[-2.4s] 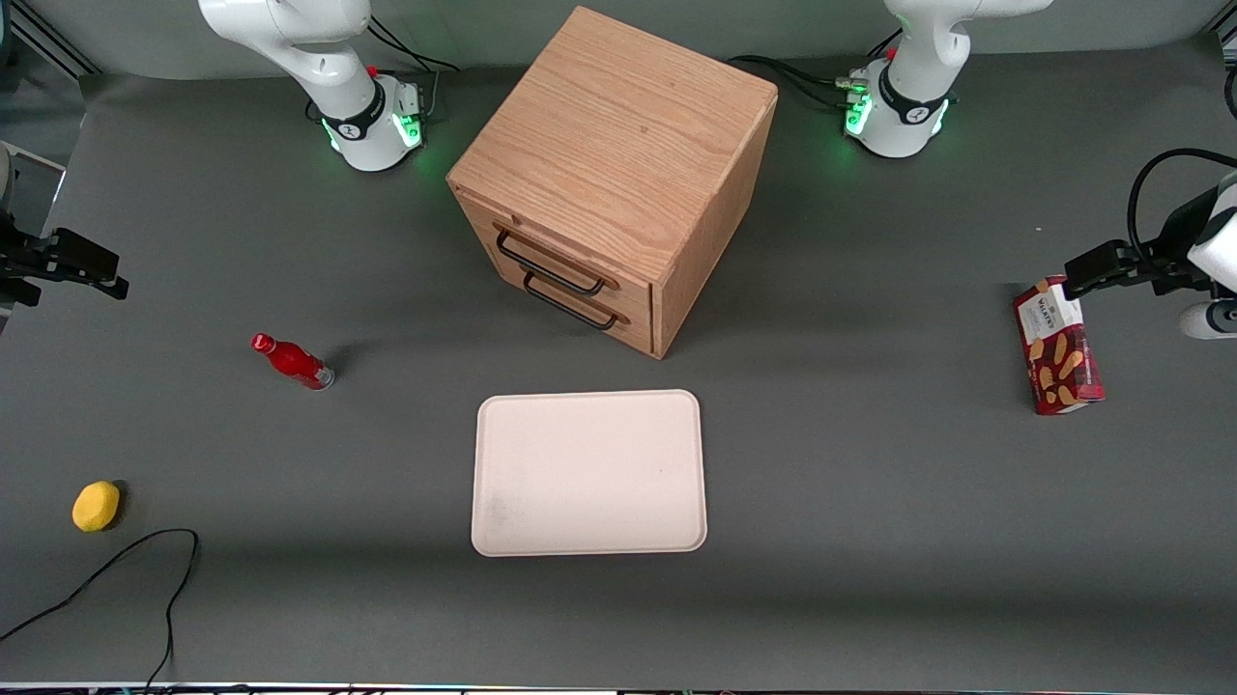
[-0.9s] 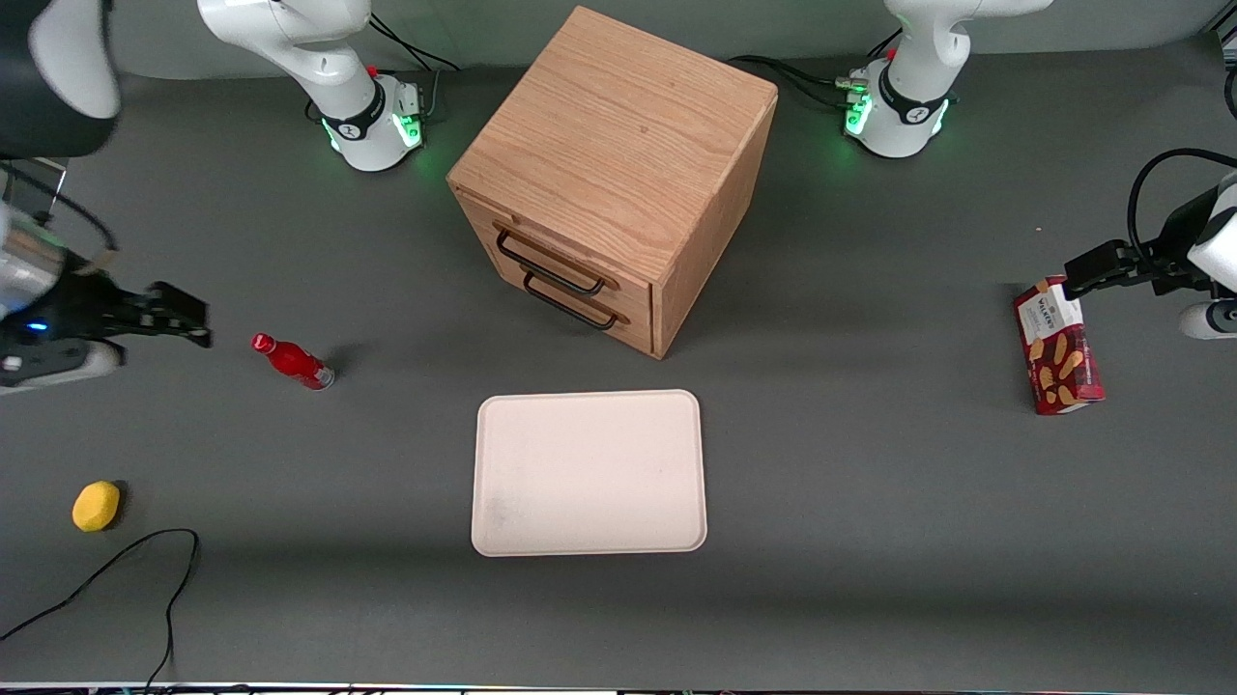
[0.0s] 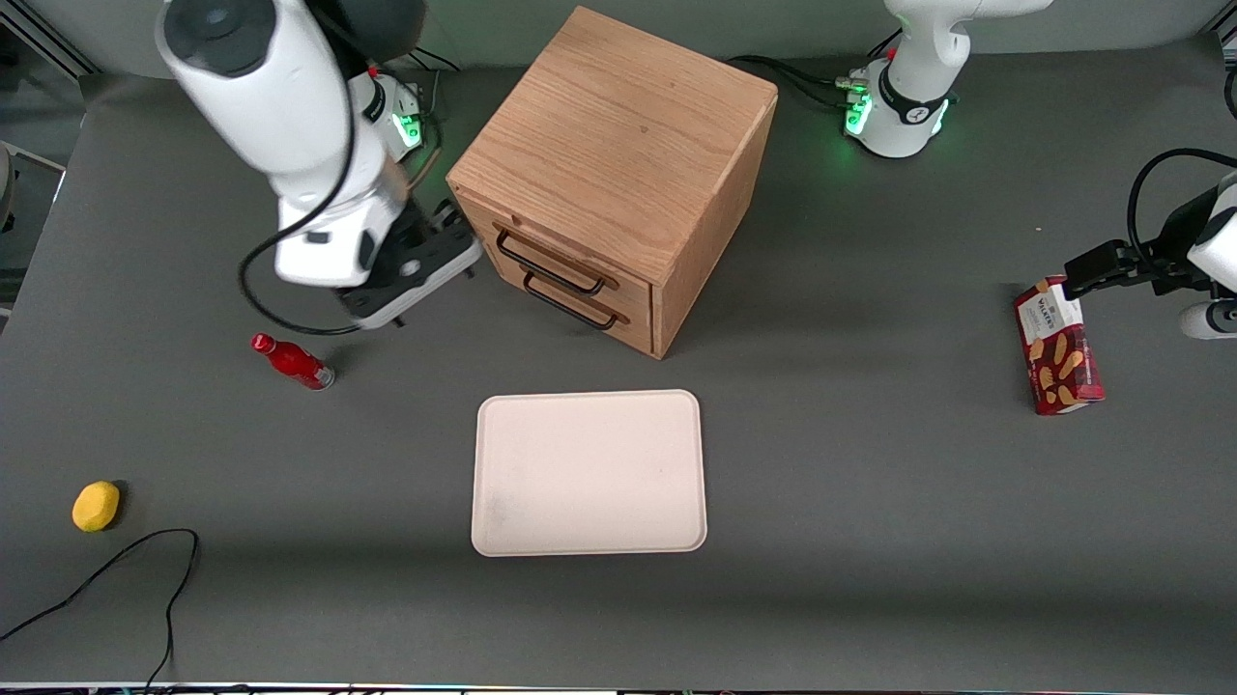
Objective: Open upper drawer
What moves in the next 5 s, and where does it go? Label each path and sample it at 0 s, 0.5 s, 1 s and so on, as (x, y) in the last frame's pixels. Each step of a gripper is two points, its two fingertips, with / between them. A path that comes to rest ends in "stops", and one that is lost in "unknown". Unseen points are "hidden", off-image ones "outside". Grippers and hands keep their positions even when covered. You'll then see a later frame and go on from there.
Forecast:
gripper: (401, 321)/(465, 276) (446, 297)/(497, 244) (469, 288)/(512, 231) (481, 283)/(519, 223) (492, 284)/(528, 226) (500, 300)/(535, 245) (506, 312)/(540, 259) (511, 314)/(544, 262) (514, 323)/(547, 272) (513, 327)/(546, 277) (514, 333)/(546, 282)

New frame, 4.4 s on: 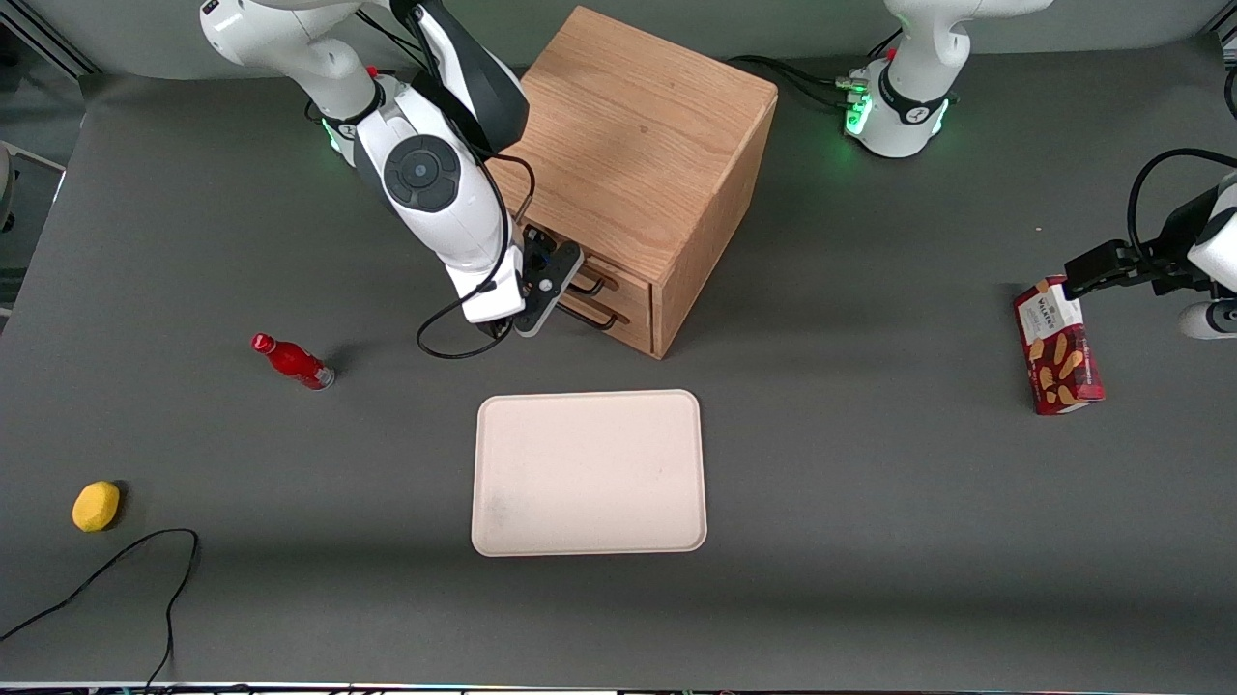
wooden upper drawer: (595, 199) (592, 203) (588, 210) (578, 224) (574, 231) (571, 236) (564, 246) (556, 259) (549, 268) (545, 275) (541, 282)
gripper: (513, 325)/(546, 275) (515, 331)/(547, 281) (506, 340)/(537, 289) (493, 359)/(527, 309) (494, 368)/(529, 317) (492, 372)/(525, 319) (476, 384)/(511, 332) (473, 398)/(509, 345) (463, 411)/(501, 359) (457, 418)/(494, 365) (456, 420)/(491, 366)

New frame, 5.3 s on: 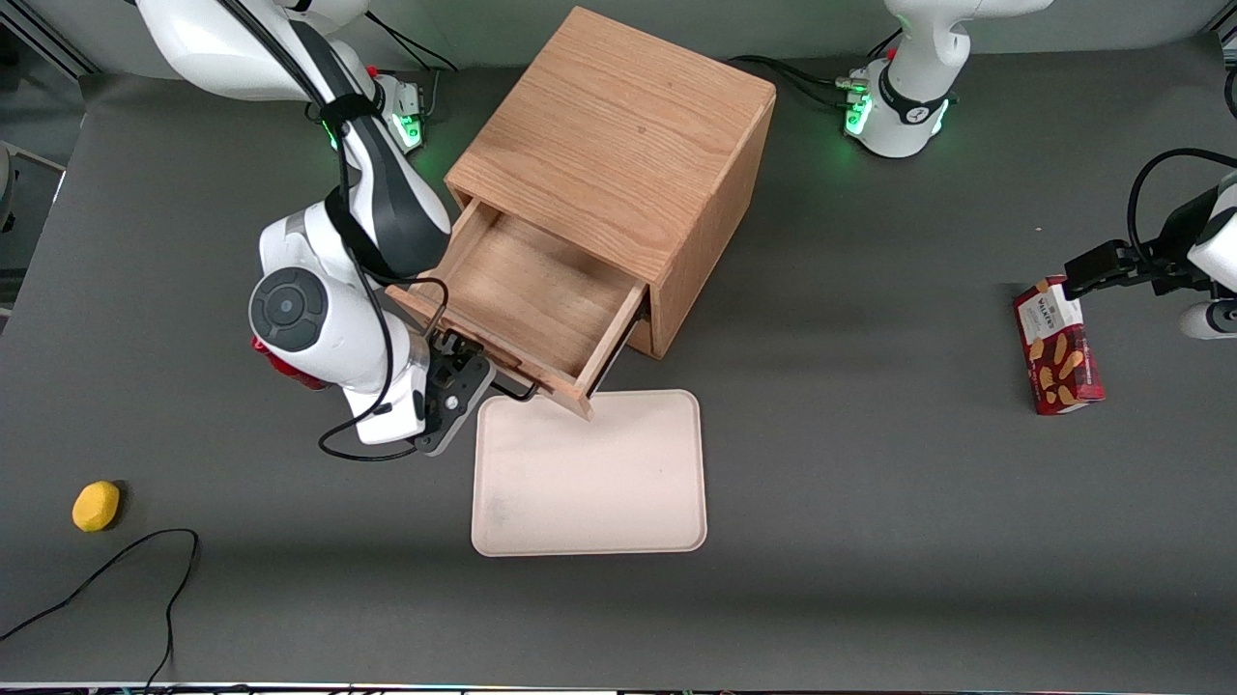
wooden upper drawer: (537, 288) (531, 296) (527, 303) (525, 306) (523, 309) (519, 316) (515, 321) stops
gripper: (441, 426)/(478, 374) (433, 433)/(471, 381) (426, 445)/(464, 393) (424, 445)/(463, 393) (420, 447)/(460, 396) (412, 457)/(453, 406) (398, 469)/(439, 417) (395, 467)/(436, 414) (354, 452)/(398, 395) (254, 404)/(319, 347) (136, 340)/(221, 303)

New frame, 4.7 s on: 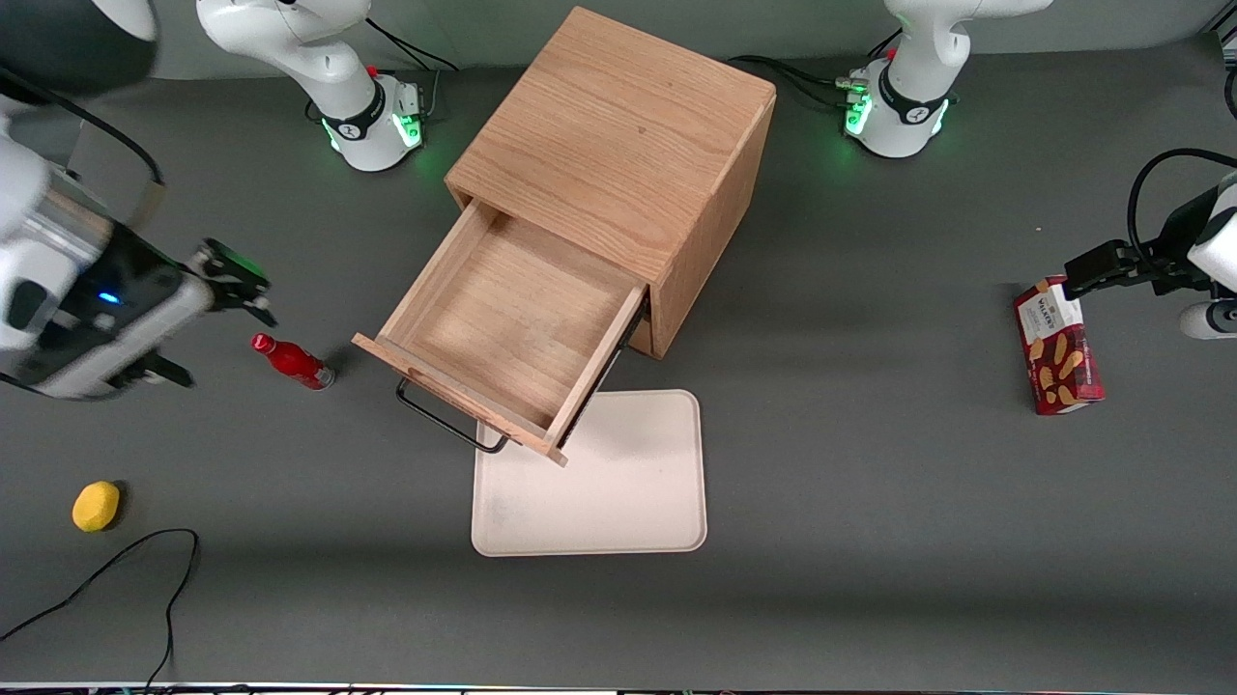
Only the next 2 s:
gripper: (197, 380)/(272, 326) (114, 315)/(198, 289) (55, 282)/(137, 268) (30, 300)/(115, 293) (2, 311)/(84, 311)

